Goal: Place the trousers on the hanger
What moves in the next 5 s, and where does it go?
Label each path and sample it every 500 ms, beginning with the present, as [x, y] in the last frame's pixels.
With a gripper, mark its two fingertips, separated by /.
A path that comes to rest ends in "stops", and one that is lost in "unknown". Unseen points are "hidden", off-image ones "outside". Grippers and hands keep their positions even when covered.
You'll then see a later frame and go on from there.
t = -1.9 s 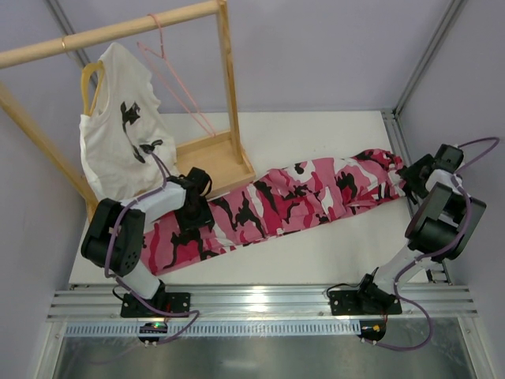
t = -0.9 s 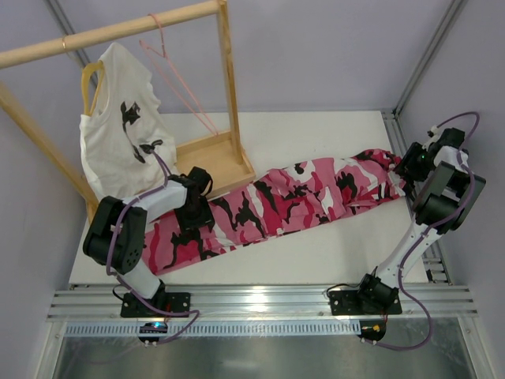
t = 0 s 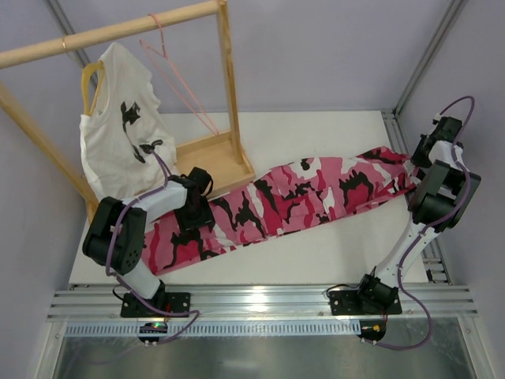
robot's left gripper: [192, 238]/[209, 232] [192, 238]/[208, 232] [192, 232]/[208, 226] [184, 237]/[201, 230] [178, 240]/[194, 232] [174, 236]/[190, 227] [191, 234]/[207, 226] [193, 237]/[208, 229] stops
robot's right gripper: [417, 165]/[417, 165] [420, 159]/[424, 161] [400, 155]/[406, 159] [383, 181]/[389, 186] [327, 159]/[333, 165] [367, 112]/[376, 121] [375, 139]/[387, 148] [376, 143]/[383, 147] [376, 148]/[384, 152] [389, 141]/[389, 141] [378, 147]/[389, 154]

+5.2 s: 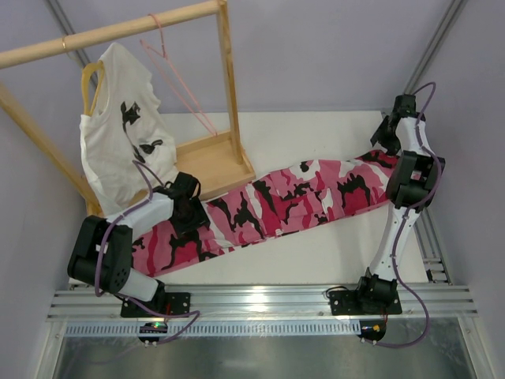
pink camouflage trousers: [271, 206] [271, 206] [271, 206] [272, 206] [274, 205] [277, 204] [277, 204] [277, 204] [277, 204] [278, 203] [282, 202]
robot's left gripper: [192, 239]/[207, 231] [192, 238]/[207, 230] [192, 238]/[207, 230] [192, 239]/[207, 231] [194, 239]/[209, 231] [198, 235]/[213, 226] [180, 224]/[199, 211] [150, 246]/[166, 227] [157, 274]/[161, 253] [159, 266]/[159, 259] [158, 244]/[158, 244]
robot's right gripper: [373, 147]/[384, 154] [388, 149]/[388, 149] [376, 147]/[392, 156] [377, 158]/[384, 161] [381, 154]/[381, 154] [379, 150]/[387, 156] [333, 172]/[345, 178] [329, 190]/[340, 197] [328, 185]/[339, 192] [327, 185]/[337, 192] [326, 182]/[336, 190]

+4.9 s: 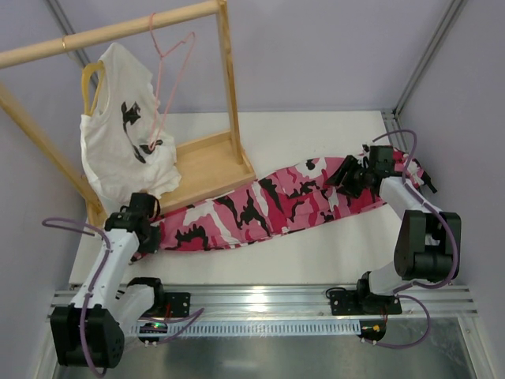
pink camouflage trousers: [281, 202] [292, 201] [298, 198] [301, 198] [302, 198] stops
white printed T-shirt on yellow hanger: [125, 135] [133, 134] [140, 138] [135, 133] [131, 134] stops
robot's left gripper: [156, 246]/[156, 246] [198, 230]/[198, 230] [240, 242]/[258, 245] [201, 217]/[223, 211] [182, 232]/[203, 223] [180, 233]/[201, 224] [190, 235]/[211, 227] [197, 234]/[218, 229] [201, 238]/[222, 233] [193, 247]/[211, 240] [192, 248]/[209, 241]
robot's right gripper: [326, 183]/[336, 190] [324, 179]/[336, 187] [315, 186]/[328, 193] [250, 192]/[264, 193] [225, 208]/[241, 209] [226, 213]/[226, 213] [263, 226]/[263, 226] [267, 207]/[277, 209] [252, 206]/[263, 207] [245, 212]/[257, 211] [242, 213]/[251, 212]

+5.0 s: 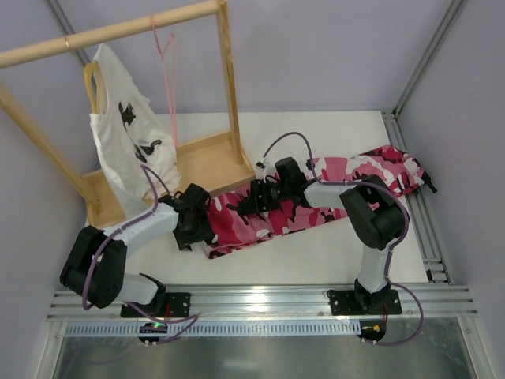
robot's left gripper: [192, 248]/[209, 241] [191, 248]/[208, 240] [189, 247]/[207, 239] [186, 233]/[205, 225] [182, 231]/[202, 222] [180, 229]/[197, 219] [185, 226]/[202, 216] [189, 230]/[204, 221] [194, 228]/[204, 222] [200, 225]/[200, 225] [196, 214]/[197, 214]
robot's right gripper: [242, 213]/[252, 212] [242, 217]/[251, 215] [248, 217]/[248, 217] [266, 207]/[266, 207] [253, 208]/[253, 208] [212, 225]/[221, 223] [250, 209]/[257, 208] [253, 223]/[260, 222] [254, 223]/[254, 223] [261, 208]/[261, 208] [265, 214]/[274, 213]

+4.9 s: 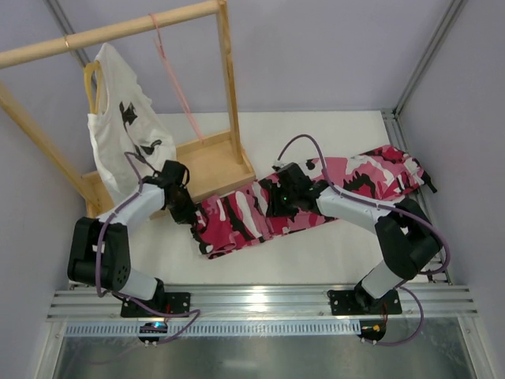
robot's left gripper: [197, 222]/[197, 222] [214, 207]/[216, 206] [257, 189]/[269, 184] [229, 208]/[243, 203] [202, 228]/[216, 222] [187, 238]/[202, 230] [194, 233]/[210, 225] [195, 231]/[211, 223] [201, 233]/[216, 225] [207, 228]/[207, 228] [173, 223]/[191, 215]
robot's right gripper: [267, 215]/[275, 214] [263, 218]/[273, 217] [269, 215]/[279, 214] [261, 212]/[274, 212] [251, 216]/[262, 217] [253, 218]/[254, 218] [274, 208]/[283, 207] [277, 203]/[291, 202] [267, 208]/[278, 208] [269, 214]/[270, 214] [253, 213]/[254, 213]

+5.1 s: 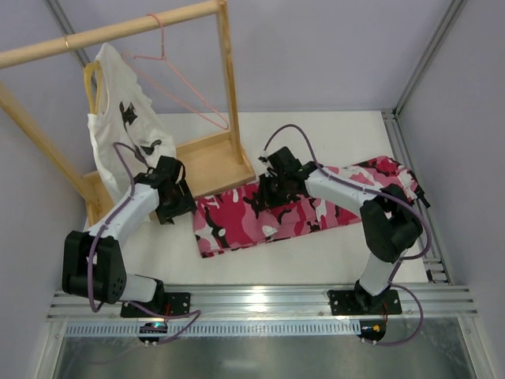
pink camouflage trousers: [302, 207] [313, 199] [318, 200] [316, 201] [276, 219] [282, 216] [290, 216] [296, 215] [297, 217] [296, 219] [293, 220]
robot's left gripper: [175, 222]/[193, 214] [201, 221]/[220, 211] [228, 225]/[246, 216] [237, 224]/[239, 223] [179, 233]/[186, 228] [180, 216]/[197, 206] [199, 218]/[218, 209] [205, 225]/[224, 217] [203, 235]/[222, 227] [215, 220]/[231, 213] [214, 246]/[227, 241]
robot's right gripper: [260, 209]/[260, 209] [319, 181]/[319, 181] [339, 186]/[340, 187] [332, 188]/[333, 189] [284, 206]/[284, 206] [304, 192]/[305, 192] [339, 192]/[340, 192] [350, 187]/[351, 187] [360, 198]/[378, 198] [344, 189]/[359, 193] [347, 210]/[359, 216]

